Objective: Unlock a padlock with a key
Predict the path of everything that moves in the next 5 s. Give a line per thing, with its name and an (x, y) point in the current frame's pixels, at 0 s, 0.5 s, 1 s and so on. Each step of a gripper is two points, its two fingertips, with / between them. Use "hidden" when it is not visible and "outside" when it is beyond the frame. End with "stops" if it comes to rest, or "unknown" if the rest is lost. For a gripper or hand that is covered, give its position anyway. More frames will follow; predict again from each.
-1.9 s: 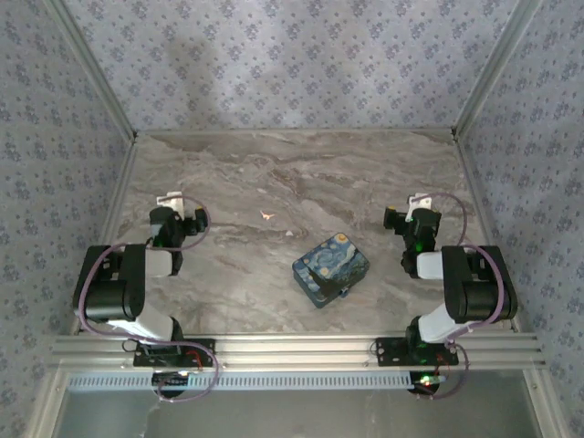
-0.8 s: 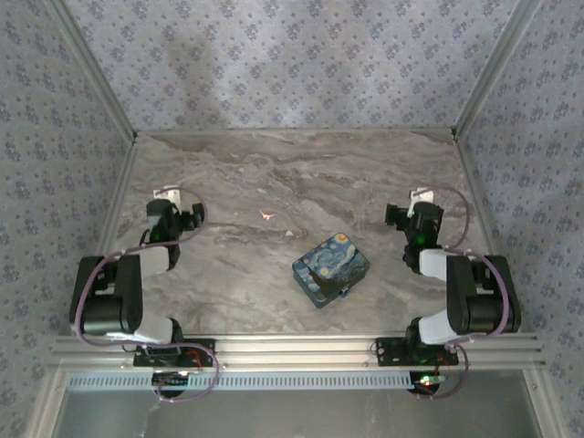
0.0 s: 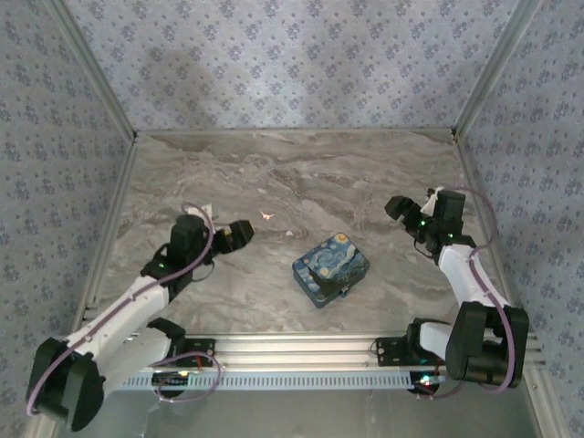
blue Starry Night tin box: (330, 270) (330, 270) (332, 269) (334, 268) (333, 268) (333, 267) (334, 266) (328, 254) (315, 238) (309, 229) (309, 226)
small blue padlock: (344, 294) (344, 294) (346, 293) (347, 292) (347, 292) (347, 292) (349, 289) (332, 280) (313, 264) (308, 254) (309, 252)
robot's left gripper: (227, 231)/(249, 223) (275, 264)/(296, 261) (302, 259)/(320, 257) (312, 248)/(329, 245) (302, 228)/(320, 223) (288, 277)/(310, 274) (307, 279)/(324, 277) (298, 257)/(313, 253) (282, 225)/(297, 219) (278, 217)/(294, 211) (274, 214)/(292, 207)
robot's right gripper: (389, 203)/(406, 218) (362, 226)/(377, 237) (351, 241)/(364, 248) (349, 240)/(360, 245) (346, 238)/(360, 245) (345, 238)/(359, 245) (345, 237)/(356, 242) (345, 231)/(355, 235) (334, 221)/(344, 227) (329, 208)/(340, 213) (334, 206)/(348, 214)

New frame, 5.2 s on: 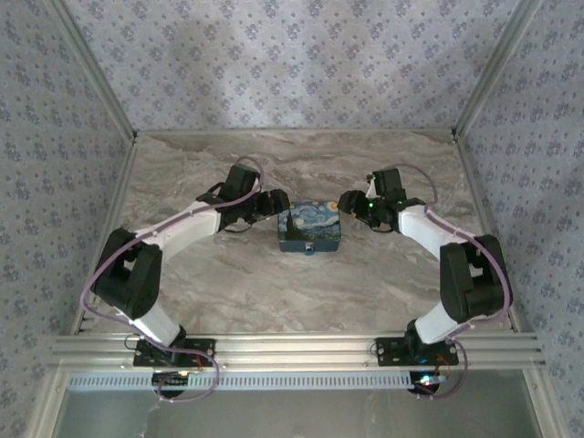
small keys on a ring: (266, 215) (266, 215) (266, 215) (266, 215) (266, 215) hidden (297, 187) (300, 187) (304, 188) (305, 188) (312, 187)
robot's left gripper: (267, 209)/(286, 201) (247, 213)/(265, 207) (256, 214)/(269, 209) (259, 213)/(266, 210) (261, 211)/(261, 211) (263, 183)/(263, 183) (285, 174)/(285, 174) (303, 171)/(303, 171) (305, 173)/(305, 173) (304, 172)/(305, 173) (290, 172)/(298, 173)
robot's right gripper: (340, 203)/(354, 210) (332, 212)/(349, 214) (330, 226)/(348, 225) (331, 228)/(349, 228) (333, 228)/(351, 228) (328, 222)/(344, 221) (322, 188)/(330, 189) (310, 184)/(313, 183) (306, 186)/(308, 185) (307, 185)/(307, 185) (316, 185)/(316, 185)

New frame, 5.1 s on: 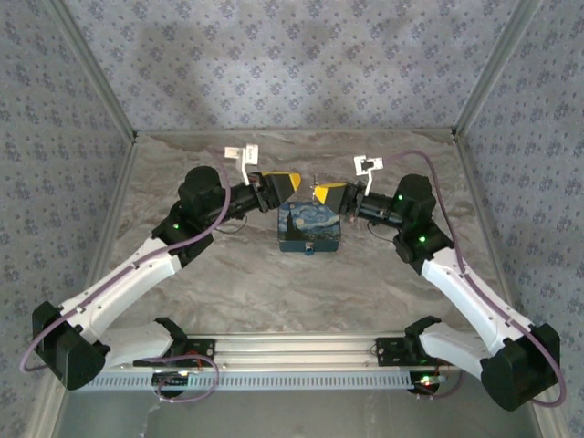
small keys on a ring: (314, 187) (310, 204) (309, 207) (309, 207) (311, 206) (310, 202) (308, 196) (311, 189) stops
robot's left gripper: (288, 173)/(297, 174) (301, 182)/(306, 184) (308, 188)/(310, 189) (309, 189)/(310, 190) (310, 192)/(312, 193) (308, 191)/(308, 191) (306, 183)/(306, 183) (309, 178)/(309, 178) stops
robot's right gripper: (316, 188)/(316, 188) (312, 204)/(312, 204) (311, 209)/(312, 209) (311, 210)/(312, 210) (313, 208)/(313, 208) (322, 204)/(326, 199) (328, 190)/(333, 186) (313, 190)/(317, 186) stops

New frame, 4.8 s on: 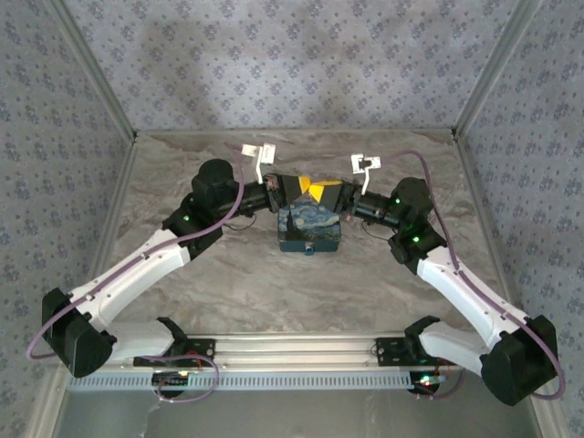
small keys on a ring: (309, 187) (310, 186) (309, 185) (308, 184) (308, 183) (310, 183) (312, 183) (314, 187) (336, 186) hidden hidden
robot's left gripper: (307, 178)/(307, 178) (307, 177)/(307, 177) (307, 178)/(307, 178) (306, 176)/(306, 176) (305, 176)/(305, 176) (304, 176)/(305, 176) (298, 176)/(305, 176) (290, 175)/(298, 175) (281, 216)/(294, 214) (257, 238)/(277, 233) (265, 224)/(284, 217)
robot's right gripper: (312, 186)/(312, 185) (314, 185)/(316, 182) (310, 187)/(312, 183) (311, 186)/(311, 186) (311, 186)/(311, 186) (312, 185)/(312, 185) (315, 185)/(315, 185) (319, 188)/(319, 187) (338, 187)/(338, 187) (365, 195)/(366, 195) (352, 215)/(353, 215)

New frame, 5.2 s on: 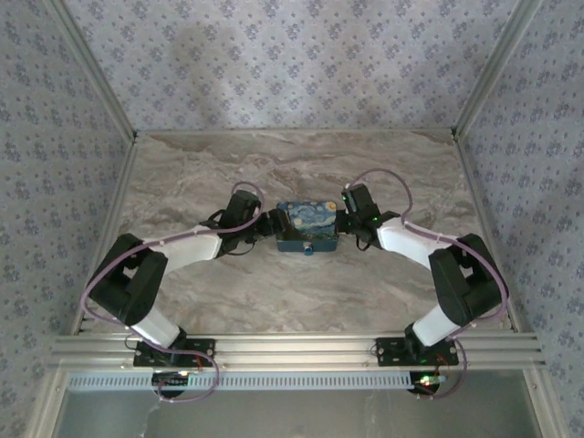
blue Starry Night tin box: (308, 226) (293, 226) (290, 223) (290, 221) (290, 221) (290, 221) (292, 220) (295, 219) stops
small blue padlock: (308, 251) (293, 251) (290, 248) (289, 245) (289, 245) (289, 245) (291, 245) (294, 243) stops
robot's left gripper: (266, 226)/(285, 218) (260, 220)/(278, 210) (260, 213)/(276, 203) (256, 211)/(273, 201) (256, 246)/(276, 240) (274, 250)/(298, 249) (284, 241)/(311, 248) (296, 241)/(318, 250) (300, 239)/(316, 245) stops
robot's right gripper: (343, 216)/(344, 216) (327, 213)/(328, 213) (324, 211)/(325, 211) (329, 210)/(330, 210) (333, 217)/(334, 217) (330, 177)/(331, 177) (324, 186)/(324, 186) stops

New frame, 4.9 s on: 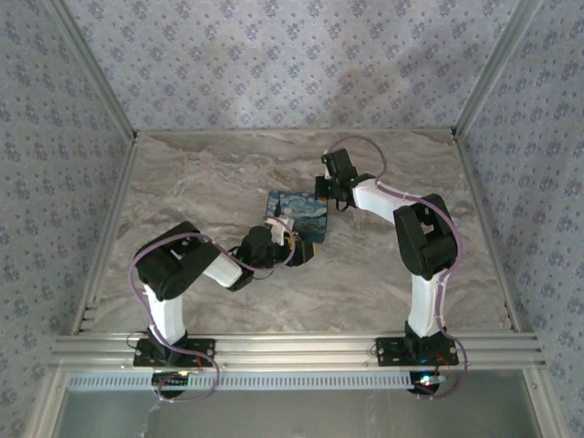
robot's left gripper: (301, 239)/(315, 242) (298, 238)/(310, 240) (303, 236)/(316, 239) (303, 237)/(315, 239) (303, 237)/(315, 239) (304, 236)/(316, 238) (300, 234)/(308, 235) (301, 239)/(304, 239) (301, 240)/(302, 240) (298, 240)/(299, 240) (296, 243)/(297, 243)
robot's right gripper: (321, 184)/(321, 184) (321, 185)/(321, 185) (321, 184)/(322, 184) (329, 187)/(330, 187) (344, 204)/(344, 204) (333, 203)/(334, 203) (333, 202)/(334, 202) (333, 202)/(334, 202) (333, 202)/(334, 202) (342, 196)/(342, 196) (321, 189)/(322, 189)

